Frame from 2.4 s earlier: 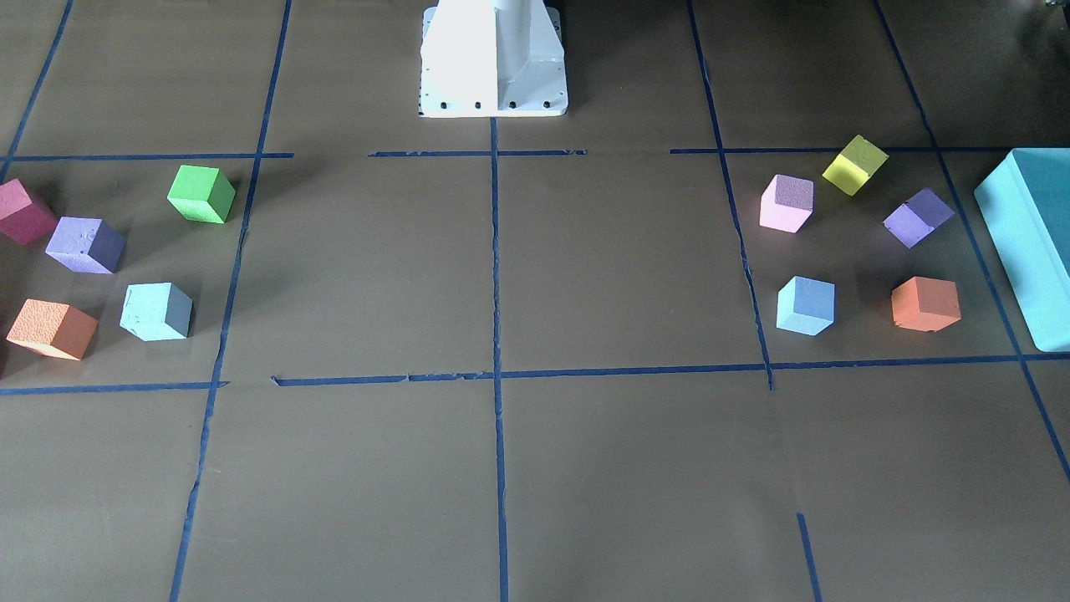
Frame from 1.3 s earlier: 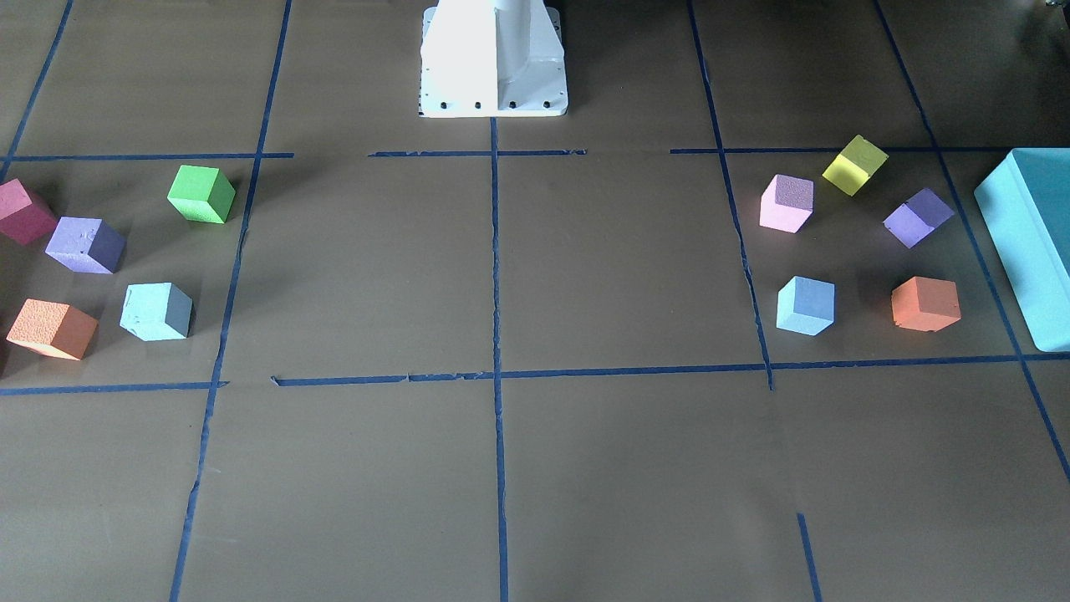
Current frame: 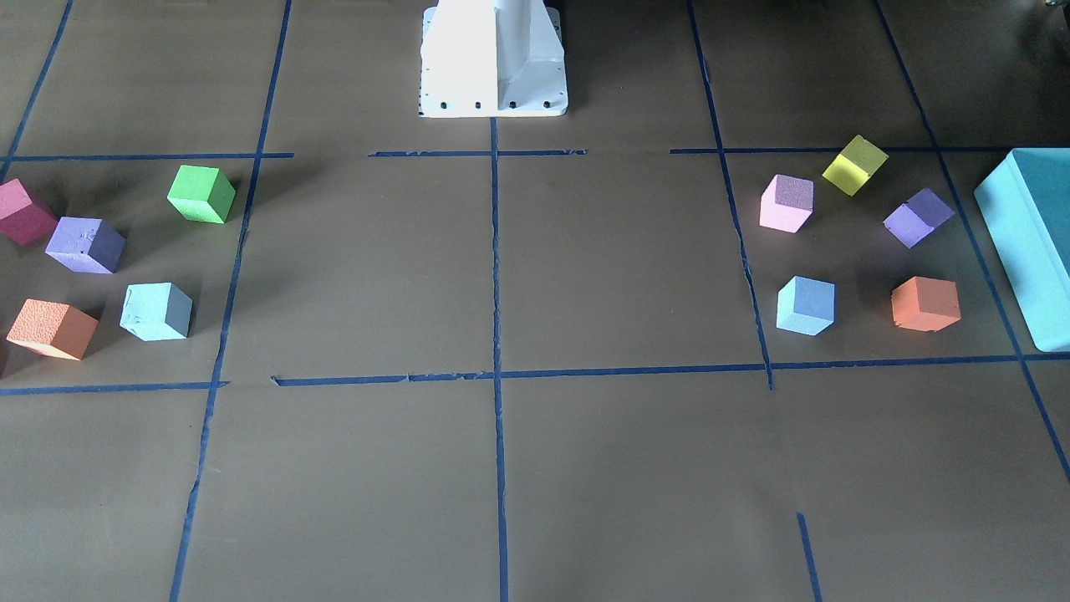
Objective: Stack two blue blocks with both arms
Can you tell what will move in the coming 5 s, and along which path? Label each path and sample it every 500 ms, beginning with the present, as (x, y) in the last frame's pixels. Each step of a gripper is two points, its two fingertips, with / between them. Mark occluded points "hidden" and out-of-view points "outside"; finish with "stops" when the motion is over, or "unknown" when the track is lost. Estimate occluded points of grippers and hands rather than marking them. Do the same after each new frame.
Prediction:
light blue block: (157, 311) (157, 311) (157, 311) (157, 311) (157, 311) (187, 310) (223, 309) (256, 307) (416, 289) (456, 286) (497, 283)
robot's right gripper: outside (114, 274)/(45, 284) (158, 290)/(92, 300) (177, 296)/(113, 308) (188, 304)/(126, 315) (187, 314)/(142, 321) (195, 316)/(155, 322) (325, 296)/(284, 301) (491, 283)/(454, 284) (518, 275)/(483, 276) (527, 283)/(494, 285)

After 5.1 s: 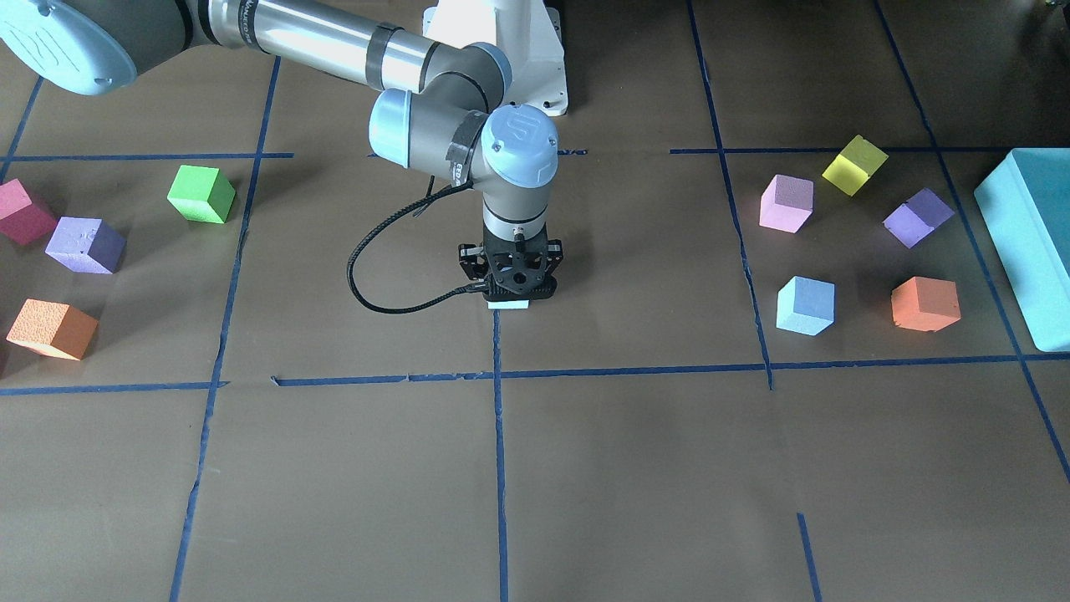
robot's left gripper: outside outside outside outside/(1050, 183) (968, 223)/(900, 204) (895, 270)/(831, 251) (864, 295)/(802, 280) (845, 300)/(787, 286) (825, 307)/(768, 294) (824, 309)/(770, 296) (815, 300)/(781, 292)
robot's right gripper: (526, 284)/(494, 286) (535, 283)/(483, 286) (540, 282)/(478, 286) (490, 276)/(420, 279) (365, 276)/(289, 285) (260, 284)/(177, 295) (160, 292)/(71, 309) (80, 299)/outside outside outside outside

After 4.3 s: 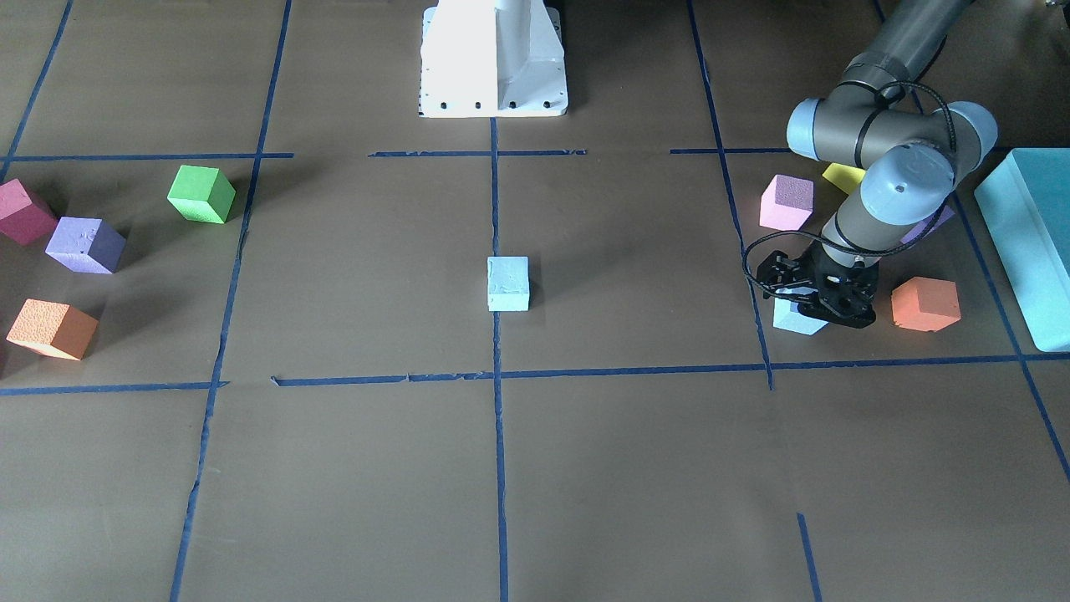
light blue block: (802, 306) (804, 301) (802, 295) (719, 284) (637, 274) (554, 263) (514, 262) stops
robot's left gripper: (824, 308)/(768, 296) (815, 304)/(775, 295) (813, 287)/(778, 282) (728, 262)/(689, 262) (605, 251)/(565, 255) (548, 251)/(508, 256) (526, 259)/(488, 263) stops

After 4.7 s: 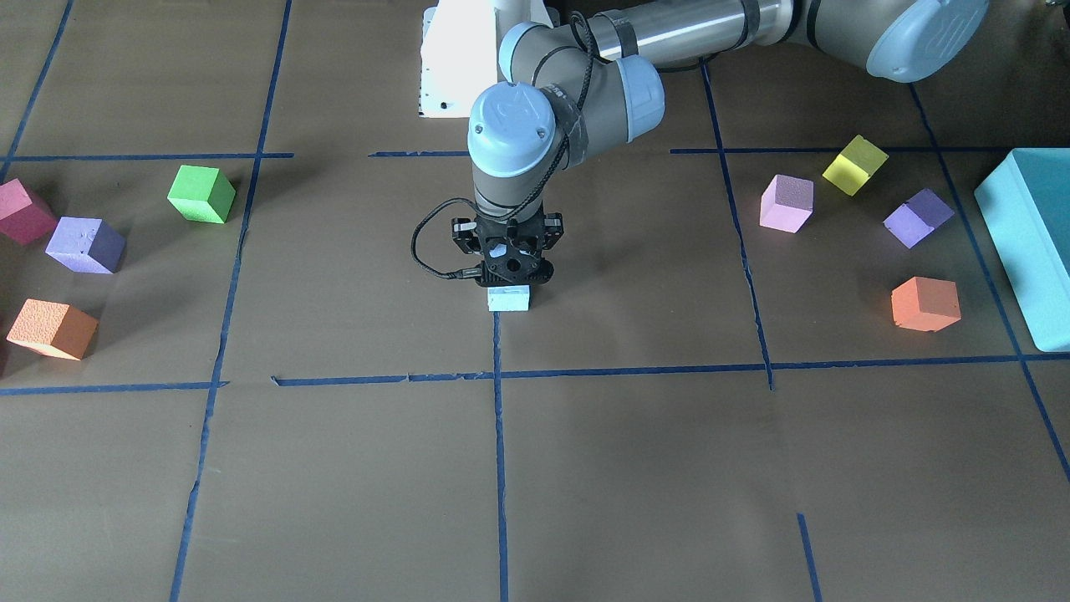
robot's left gripper: (524, 258)/(488, 260) (525, 260)/(488, 262) (536, 256)/(475, 260) (551, 244)/(486, 247) (684, 211)/(614, 203) (919, 209)/(844, 192) outside outside outside outside outside

